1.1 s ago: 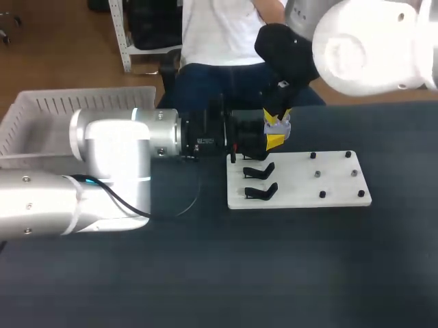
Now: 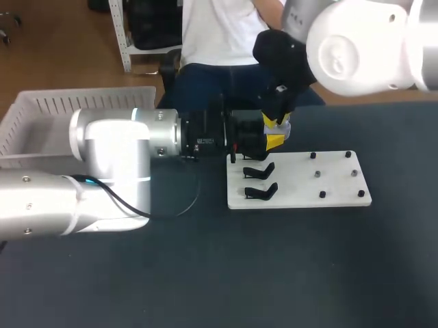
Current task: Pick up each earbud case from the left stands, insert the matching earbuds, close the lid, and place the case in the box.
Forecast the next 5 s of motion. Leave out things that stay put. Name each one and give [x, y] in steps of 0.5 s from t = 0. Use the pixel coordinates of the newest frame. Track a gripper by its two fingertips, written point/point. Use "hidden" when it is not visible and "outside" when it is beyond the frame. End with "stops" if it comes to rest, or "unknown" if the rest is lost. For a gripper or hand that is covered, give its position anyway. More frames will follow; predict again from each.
robot's right gripper: [272, 125]/[278, 123] [272, 125]/[277, 122] [272, 128]/[277, 124] [267, 130]/[278, 123] [266, 127]/[279, 119] [266, 121]/[279, 113] [270, 133]/[282, 127] [265, 138]/[278, 131] [262, 118]/[277, 110] [275, 90]/[291, 87] [274, 107]/[290, 104]

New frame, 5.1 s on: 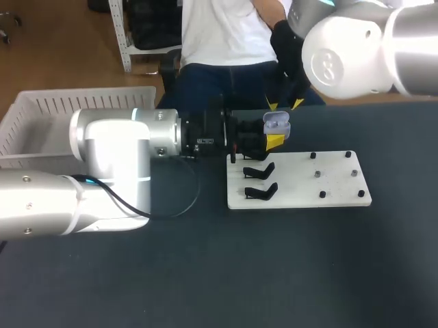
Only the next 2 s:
lavender earbud case: [276, 126] [277, 128] [277, 129] [234, 98] [157, 84]
robot's left gripper: [281, 129]/[283, 137] [281, 129]/[283, 137] [281, 129]/[283, 137] [246, 95]/[248, 104] [155, 74]/[158, 82]
robot's right gripper: [275, 109]/[291, 107] [277, 114]/[295, 112] [288, 97]/[309, 95] [304, 118]/[345, 120] [304, 136]/[345, 140]

